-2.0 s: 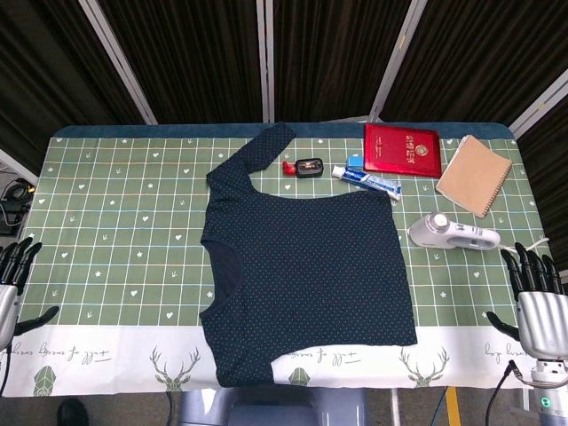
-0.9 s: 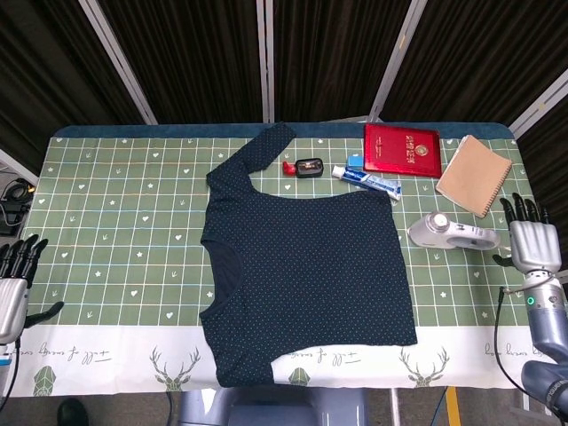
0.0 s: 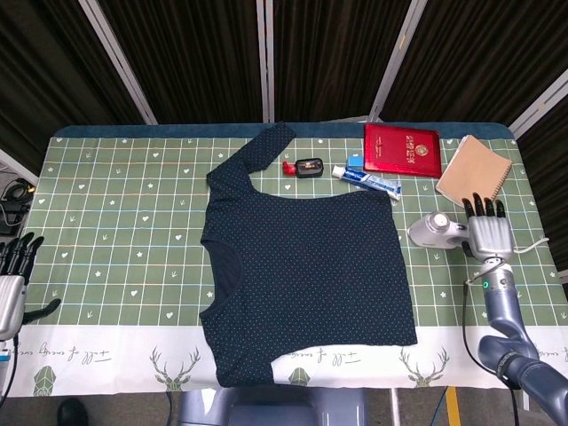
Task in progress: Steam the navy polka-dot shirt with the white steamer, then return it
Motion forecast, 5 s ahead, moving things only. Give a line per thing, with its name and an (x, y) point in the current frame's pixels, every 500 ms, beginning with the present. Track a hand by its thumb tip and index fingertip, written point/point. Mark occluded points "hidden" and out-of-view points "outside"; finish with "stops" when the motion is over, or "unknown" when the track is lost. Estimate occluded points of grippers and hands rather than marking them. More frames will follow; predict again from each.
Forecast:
white handheld steamer: (450, 233) (450, 233) (450, 233) (451, 231) (442, 227) (409, 227) (342, 257) (306, 283) (318, 284) (350, 277) (359, 279)
right robot hand: (464, 243)/(464, 199) (466, 239)/(467, 194) (465, 237)/(465, 203) (463, 236)/(462, 214) (454, 233)/(451, 212) (423, 234)/(417, 212) (359, 260)/(345, 239) (321, 281)/(303, 263) (334, 283)/(318, 263) (366, 279)/(353, 260) (375, 280)/(360, 260)

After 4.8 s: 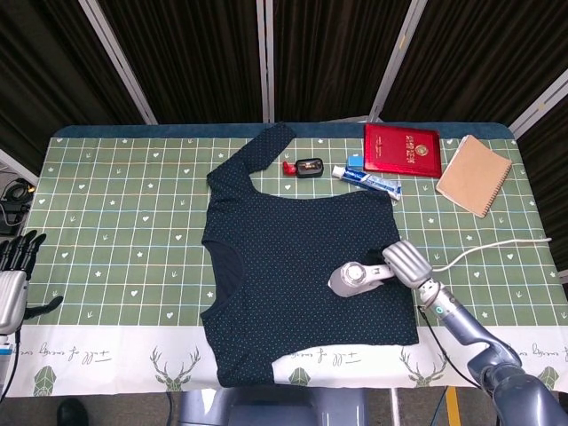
white handheld steamer: (366, 277) (351, 280) (338, 286) (336, 289) (368, 279) (371, 280) (344, 294) (340, 300) (369, 290) (376, 288) (349, 298)
right robot hand: (382, 279)/(367, 259) (367, 281)/(351, 262) (353, 286)/(336, 267) (349, 287)/(331, 270) (383, 279)/(365, 261) (387, 280)/(370, 261) (359, 292)/(341, 274) (354, 298)/(336, 281) (384, 289)/(366, 271) (392, 288)/(374, 270) (363, 296)/(345, 279)

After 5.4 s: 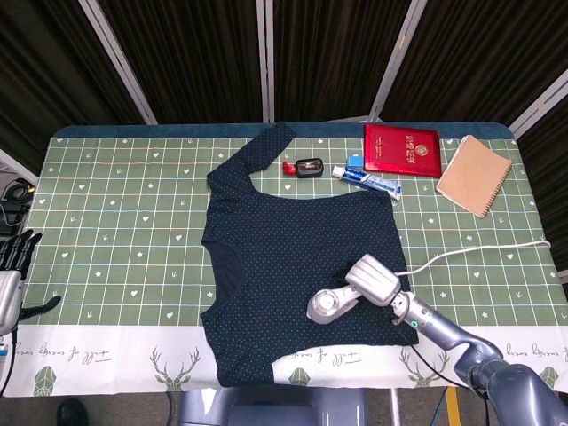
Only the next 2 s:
white handheld steamer: (339, 300) (393, 248) (443, 232) (453, 239) (453, 239)
right robot hand: (353, 297)/(335, 280) (409, 252)/(398, 227) (452, 239)/(449, 209) (458, 248)/(458, 194) (447, 266)/(444, 208)

